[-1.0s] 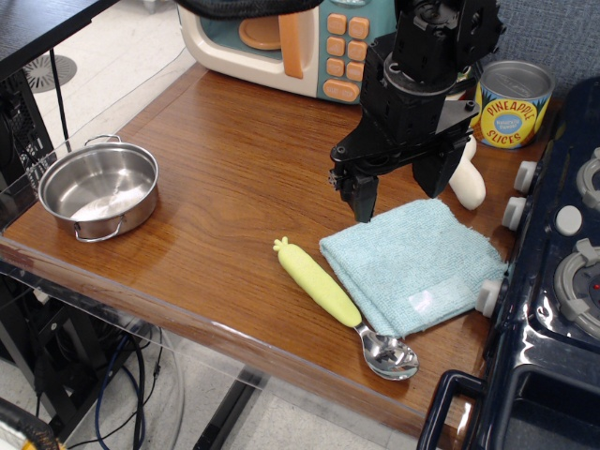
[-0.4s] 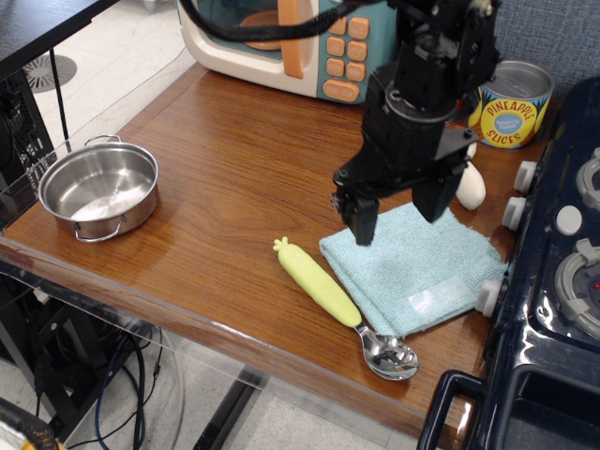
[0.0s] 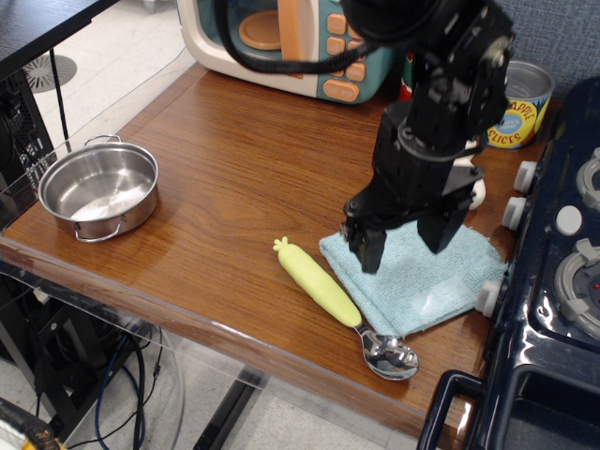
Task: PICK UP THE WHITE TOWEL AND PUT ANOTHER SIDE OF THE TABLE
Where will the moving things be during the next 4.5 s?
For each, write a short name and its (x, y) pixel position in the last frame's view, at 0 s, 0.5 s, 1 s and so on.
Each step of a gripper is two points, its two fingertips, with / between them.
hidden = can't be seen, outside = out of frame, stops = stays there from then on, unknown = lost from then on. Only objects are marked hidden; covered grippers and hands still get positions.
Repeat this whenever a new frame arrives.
light blue folded towel: (412, 266) (408, 262) (383, 242) (340, 198) (292, 156) (248, 136) (204, 116) stops
black robot gripper: (370, 273)/(437, 252) (364, 288)/(425, 270) (336, 259)/(394, 239) (290, 212)/(340, 190) (247, 170)/(288, 146) (207, 150)/(244, 126) (167, 130)/(200, 106) (173, 119)/(207, 93) (163, 85)/(198, 54) (167, 81)/(201, 50)

